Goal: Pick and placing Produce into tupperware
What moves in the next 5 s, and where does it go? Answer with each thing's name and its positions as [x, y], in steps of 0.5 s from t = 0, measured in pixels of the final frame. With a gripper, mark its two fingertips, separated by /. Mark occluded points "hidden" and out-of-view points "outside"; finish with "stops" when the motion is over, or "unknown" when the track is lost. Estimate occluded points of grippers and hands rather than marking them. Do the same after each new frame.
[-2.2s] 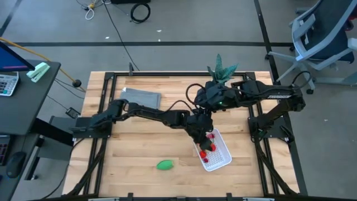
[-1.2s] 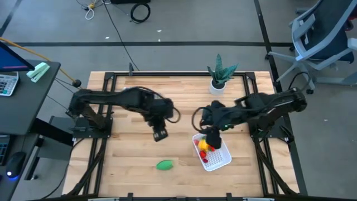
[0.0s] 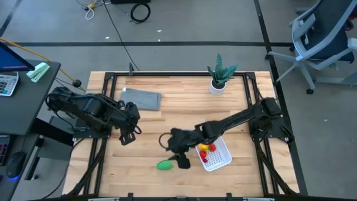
robot's right gripper: [167, 159]/[166, 150] [168, 162]/[166, 152] [168, 166]/[166, 154] [167, 165]/[166, 154] [163, 170]/[161, 159] [152, 170]/[149, 158] [165, 174]/[162, 162] stops

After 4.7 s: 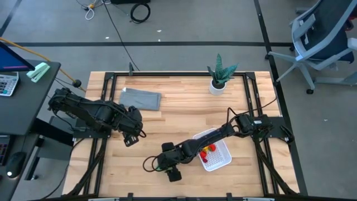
green toy mango: [165, 165] [165, 165] [165, 163] [165, 160] hidden hidden hidden [215, 158] stops
robot's left gripper: [132, 125]/[134, 130] [132, 125]/[134, 129] [133, 124]/[135, 129] [133, 124]/[135, 129] [136, 124]/[138, 129] [139, 123]/[141, 128] [139, 123]/[142, 128] [143, 121]/[146, 126] [137, 120]/[140, 123] [115, 97]/[116, 101] [98, 70]/[99, 74]
robot's right gripper: [165, 173]/[162, 161] [165, 172]/[163, 161] [164, 170]/[163, 161] [172, 159]/[173, 150] [201, 144]/[205, 135] [214, 161]/[220, 153] [216, 161]/[222, 154] [211, 160]/[217, 151] [222, 149]/[229, 140] [253, 113]/[251, 106] [270, 106]/[262, 93]

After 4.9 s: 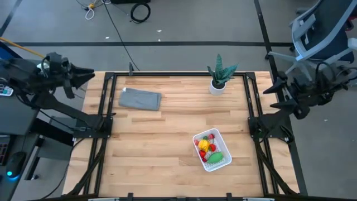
robot's left gripper: [96, 72]/[97, 75] [123, 91]/[122, 95] [137, 103]/[136, 107] [137, 103]/[136, 107] [139, 104]/[138, 109] [145, 110]/[145, 114] [134, 103]/[134, 108] [128, 102]/[128, 106] [131, 104]/[131, 109] [134, 109]/[133, 114] [138, 114]/[137, 119]
robot's right gripper: [268, 107]/[261, 95] [260, 118]/[252, 105] [242, 125]/[236, 114] [235, 129]/[229, 118] [233, 129]/[228, 119] [231, 125]/[227, 115] stops

